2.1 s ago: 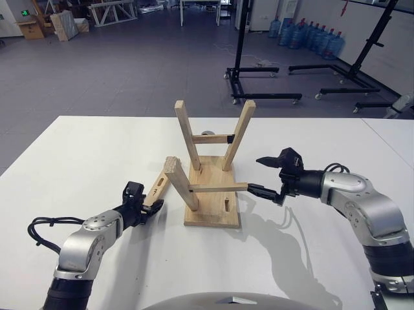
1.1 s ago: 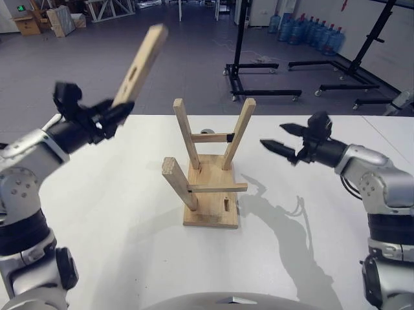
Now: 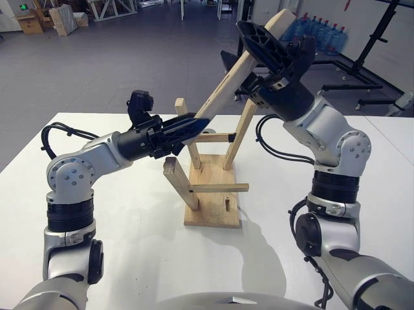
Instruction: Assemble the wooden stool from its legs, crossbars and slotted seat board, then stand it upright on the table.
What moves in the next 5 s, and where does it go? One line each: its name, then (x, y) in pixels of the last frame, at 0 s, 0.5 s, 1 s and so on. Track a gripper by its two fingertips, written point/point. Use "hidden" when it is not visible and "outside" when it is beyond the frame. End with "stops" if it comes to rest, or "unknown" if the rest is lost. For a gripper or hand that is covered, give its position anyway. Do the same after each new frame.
slotted wooden stool leg: (238, 76) (237, 80) (238, 89) (297, 143) (270, 181) (260, 185) (258, 182) (259, 181) (258, 180) (258, 178) (251, 183)
left gripper: (197, 114)/(210, 120) (197, 116)/(210, 123) (195, 99)/(203, 107) (109, 63)/(117, 61) (120, 99)/(128, 98) (131, 106)/(138, 105) (138, 108)/(145, 106) (141, 108)/(149, 107) (143, 109)/(151, 108) (146, 110)/(153, 109) (149, 112)/(157, 111)
right gripper: (237, 22)/(221, 51) (228, 42)/(223, 55) (234, 54)/(229, 63) (287, 124)/(289, 116) (259, 169)/(262, 158) (246, 175)/(251, 161) (244, 173)/(247, 160) (245, 174)/(247, 160) (244, 173)/(246, 158) (243, 172)/(245, 157) (237, 183)/(237, 166)

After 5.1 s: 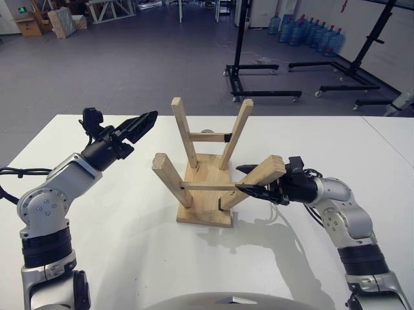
slotted wooden stool leg: (250, 184) (240, 183) (235, 182) (221, 176) (207, 171) (196, 166) (196, 166) (201, 168) (221, 181) (221, 182) (215, 180)
wooden stool assembly: (204, 170) (200, 168) (199, 166) (192, 160) (186, 153) (181, 148) (182, 149) (183, 151) (193, 163) (191, 164) (189, 163)
left gripper: (150, 112)/(158, 111) (151, 113)/(159, 112) (145, 116)/(160, 112) (148, 108)/(167, 117) (152, 100)/(175, 123) (157, 98)/(182, 131) (162, 97)/(188, 128) (126, 45)/(171, 72) (102, 147)/(128, 151) (122, 138)/(148, 147) (117, 146)/(147, 156)
right gripper: (235, 185)/(235, 168) (224, 183)/(226, 166) (219, 185)/(221, 167) (205, 176)/(209, 160) (192, 168)/(197, 154) (180, 162)/(188, 149) (180, 162)/(188, 149) (184, 165)/(191, 151) (205, 181)/(209, 166) stops

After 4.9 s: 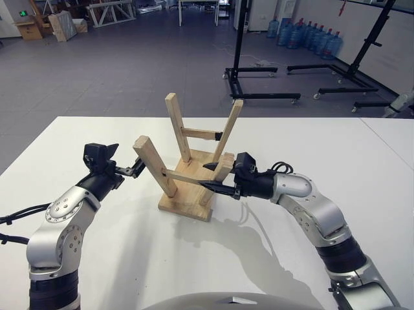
slotted wooden stool leg: (215, 180) (215, 179) (215, 179) (201, 186) (193, 187) (184, 179) (177, 175) (177, 176) (175, 173) (172, 163) (174, 165)
wooden stool assembly: (189, 163) (189, 162) (189, 162) (196, 165) (213, 165) (218, 162) (216, 162) (216, 162) (213, 167) (209, 176) (211, 184)
left gripper: (119, 143)/(150, 154) (110, 155)/(135, 167) (112, 158)/(135, 172) (150, 133)/(174, 142) (175, 122)/(192, 131) (156, 71)/(170, 79) (149, 99)/(161, 116) (167, 162)/(180, 184) (174, 153)/(188, 164) (175, 126)/(183, 124) (175, 128)/(181, 118)
right gripper: (198, 181)/(202, 165) (227, 184)/(233, 164) (238, 180)/(246, 157) (203, 151)/(215, 120) (266, 106)/(275, 76) (303, 116)/(301, 95) (280, 156)/(275, 136) (258, 172)/(256, 155) (249, 162)/(251, 154) (235, 138)/(240, 140) (236, 137)/(242, 147)

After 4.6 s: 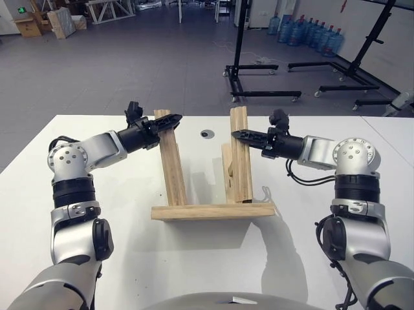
slotted wooden stool leg: (171, 161) (175, 166) (178, 169) (177, 169) (177, 169) (176, 168) (171, 167) (159, 163) (153, 161) stops
wooden stool assembly: (208, 178) (212, 186) (214, 191) (213, 191) (213, 191) (212, 190) (206, 189) (194, 183) (190, 178) stops
left gripper: (175, 121)/(182, 116) (175, 130)/(181, 118) (155, 122)/(161, 113) (138, 130)/(158, 139) (185, 156)/(195, 189) (194, 152)/(201, 177) (198, 143)/(207, 165) (202, 136)/(213, 157) (205, 150)/(207, 185) (204, 164)/(202, 201) (198, 174)/(193, 211)
right gripper: (232, 134)/(238, 138) (237, 138)/(243, 149) (259, 134)/(266, 149) (278, 131)/(283, 136) (261, 143)/(252, 159) (282, 154)/(267, 173) (258, 185)/(246, 214) (233, 195)/(222, 226) (248, 170)/(244, 196) (258, 137)/(243, 156) (240, 125)/(223, 141)

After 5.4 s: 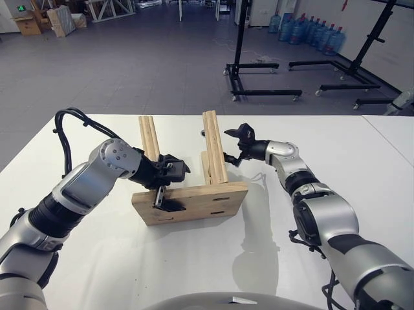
slotted wooden stool leg: (152, 156) (150, 154) (152, 157) (155, 156) (153, 148) (154, 149) (156, 149) (156, 149) (157, 149) (159, 149) (159, 145)
left gripper: (191, 172)/(186, 209) (188, 169)/(185, 205) (186, 174)/(183, 212) (197, 169)/(192, 208) (185, 165)/(173, 203) (187, 170)/(175, 209) (189, 175)/(176, 214) (190, 175)/(179, 215) (192, 173)/(183, 214) (194, 174)/(185, 215) (202, 149)/(201, 190)
right gripper: (224, 132)/(216, 152) (226, 147)/(220, 172) (224, 166)/(228, 196) (236, 130)/(226, 154) (234, 125)/(219, 147) (231, 133)/(219, 158) (228, 142)/(219, 170) (233, 139)/(222, 165) (235, 132)/(221, 156) (233, 135)/(220, 158) (260, 124)/(243, 145)

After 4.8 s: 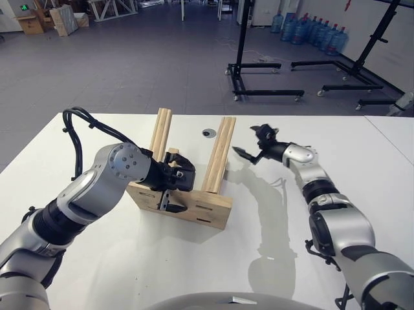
slotted wooden stool leg: (157, 148) (162, 141) (164, 141) (164, 141) (163, 145) (168, 134) hidden hidden hidden (172, 124) hidden
wooden stool assembly: (184, 176) (191, 163) (193, 164) (193, 164) (194, 166) (200, 160) (199, 138) (201, 130) (204, 131) (200, 132) (200, 132)
left gripper: (194, 168)/(187, 209) (215, 120)/(222, 161) (165, 163)/(179, 192) (149, 179)/(168, 200) (155, 189)/(166, 204) (160, 177)/(168, 187) (158, 143)/(165, 145) (159, 124)/(165, 120) (162, 114)/(166, 107) (164, 116)/(169, 107) (167, 124)/(172, 107)
right gripper: (250, 127)/(232, 147) (276, 119)/(259, 141) (255, 160)/(246, 185) (239, 173)/(231, 200) (235, 185)/(228, 201) (241, 172)/(236, 182) (243, 139)/(237, 139) (243, 119)/(238, 113) (243, 107)/(238, 100) (238, 109)/(233, 100) (238, 116)/(233, 95)

